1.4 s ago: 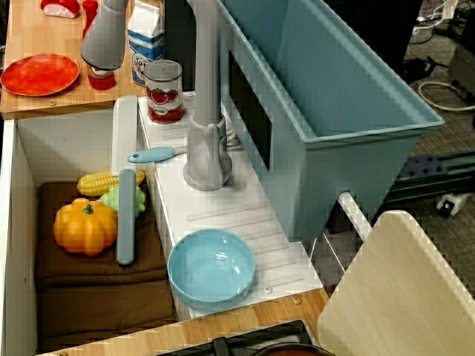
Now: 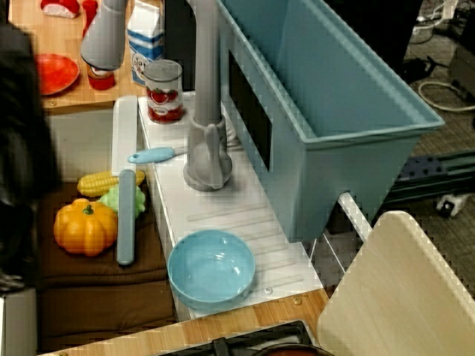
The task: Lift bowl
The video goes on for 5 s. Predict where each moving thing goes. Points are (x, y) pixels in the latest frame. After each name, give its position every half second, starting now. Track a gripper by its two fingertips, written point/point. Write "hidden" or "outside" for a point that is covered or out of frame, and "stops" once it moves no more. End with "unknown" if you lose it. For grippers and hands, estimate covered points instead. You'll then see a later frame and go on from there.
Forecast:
light blue bowl: (212, 269) (212, 269) (212, 269) (212, 269) (212, 270) (212, 271) (210, 268) (202, 264) (179, 266) (154, 246) (128, 211)
black robot gripper: (6, 289)/(0, 237) (96, 286)/(82, 230) (143, 295)/(125, 238) (179, 308)/(158, 251) (203, 317)/(180, 261) (208, 320)/(185, 267) (206, 322)/(182, 270) (195, 319)/(180, 282) (181, 316)/(170, 289) (162, 292)/(153, 270) (139, 256)/(130, 234)

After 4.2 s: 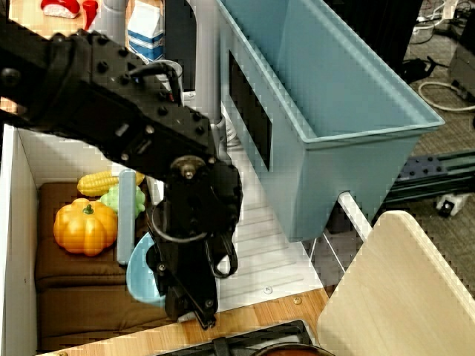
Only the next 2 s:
light blue bowl: (169, 267) (144, 232) (99, 180) (30, 96) (1, 34)
black robot gripper: (175, 314)/(166, 291) (152, 278)/(144, 255) (106, 227)/(98, 204) (41, 169)/(34, 145) outside

